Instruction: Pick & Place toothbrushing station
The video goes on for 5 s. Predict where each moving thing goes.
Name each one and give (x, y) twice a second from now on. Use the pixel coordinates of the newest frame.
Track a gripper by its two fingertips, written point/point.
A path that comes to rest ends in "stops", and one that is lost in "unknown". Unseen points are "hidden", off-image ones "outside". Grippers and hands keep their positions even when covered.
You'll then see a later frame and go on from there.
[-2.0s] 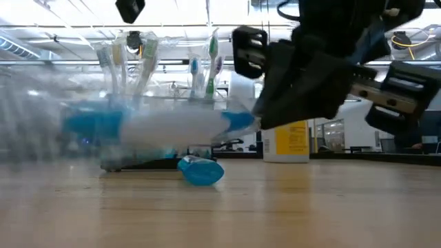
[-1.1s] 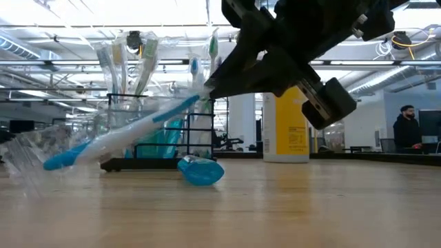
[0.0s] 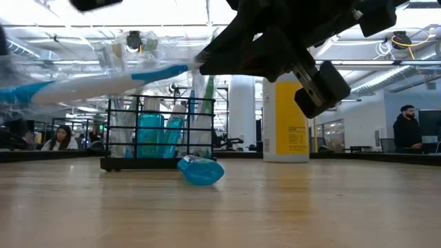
wrapped blue and white toothbrush: (90, 85) (90, 72) (85, 50) (82, 53) (106, 50) (147, 29) (188, 8) hidden hidden hidden hidden
robot's left gripper: outside (171, 34)/(178, 11) (193, 58)/(203, 37) (199, 55)/(202, 48) (199, 48)/(200, 46) outside outside outside outside outside outside
robot's right gripper: (200, 69)/(198, 66) (204, 62)/(201, 58) (195, 43)/(193, 39) (193, 40)/(191, 36) (193, 39)/(188, 28) (190, 16)/outside (190, 27)/(186, 7) (209, 45)/(207, 28) (201, 31)/(203, 17) outside outside

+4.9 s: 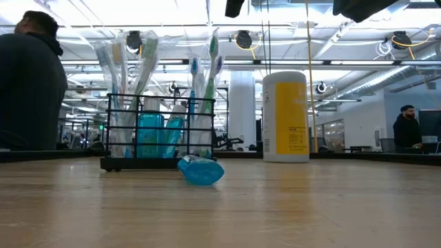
wrapped blue and white toothbrush: hidden hidden hidden hidden hidden hidden hidden hidden (109, 17) (119, 35) (128, 53)

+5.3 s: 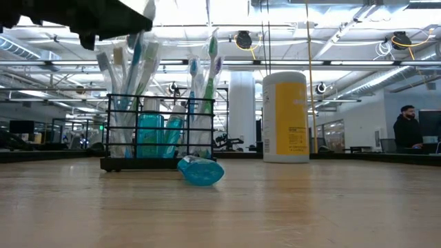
wrapped blue and white toothbrush: (134, 63) (132, 78) (129, 93) stops
robot's left gripper: (150, 22)/(150, 22) (148, 43)/(149, 42) (143, 66)/(144, 65) (143, 71)/(144, 68) (140, 63)/(144, 56) (140, 14)/(146, 7) outside outside outside outside outside
robot's right gripper: outside outside outside outside outside outside outside (212, 14)/(214, 20) outside/(203, 4) outside (204, 80)/(208, 92)

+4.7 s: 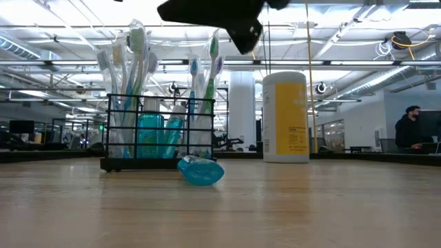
small blue mouthwash bottle: (201, 170) (201, 170) (200, 170) (209, 170) (266, 169) (289, 169) (286, 169) (244, 125) (217, 56) (220, 24) (225, 16)
robot's right gripper: outside/(162, 11) (201, 88)/(215, 104) (186, 149)/(207, 157) (194, 175)/(210, 176) (276, 170)/(271, 165) (290, 177)/(283, 169) (307, 198)/(302, 191) (266, 166)/(260, 163) (214, 57)/(211, 80) (220, 14)/(212, 49) outside/(206, 22)

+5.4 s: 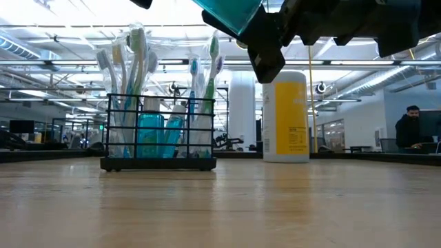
small blue mouthwash bottle: (229, 10) (231, 9) (229, 10) (195, 14) (202, 1) (181, 38) (147, 60) (155, 71) (159, 82) (160, 94) (160, 104)
robot's left gripper: outside outside outside outside outside (180, 20)/(176, 16) (149, 49)/(145, 46) (159, 50)/(155, 46) (162, 67)/(159, 61) (162, 79)/(159, 74) (164, 90)/(163, 85)
robot's right gripper: outside/(203, 15) outside/(203, 15) outside/(202, 22) (211, 3)/(205, 48) (217, 47)/(215, 83) (218, 51)/(216, 86) stops

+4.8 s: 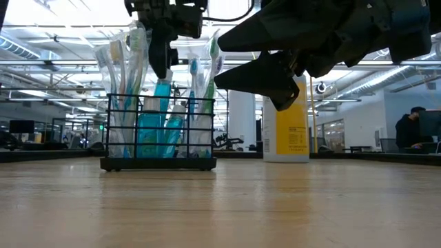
small blue mouthwash bottle: (161, 101) (160, 108) (159, 109) (158, 110) (158, 115) (157, 121) (157, 128) stops
robot's left gripper: (164, 84)/(162, 79) (162, 91)/(162, 88) (161, 90)/(163, 87) (158, 90)/(161, 88) (156, 95)/(161, 92) (155, 89)/(159, 82) (149, 39)/(150, 32) (147, 10)/(147, 5) outside outside outside
robot's right gripper: (217, 51)/(216, 84) (218, 52)/(216, 85) (218, 52)/(216, 85) (218, 52)/(216, 85) (218, 53)/(216, 85) (216, 56)/(214, 86) (227, 98)/(224, 114) (385, 42)/(340, 76) outside outside (403, 79)/(397, 82)

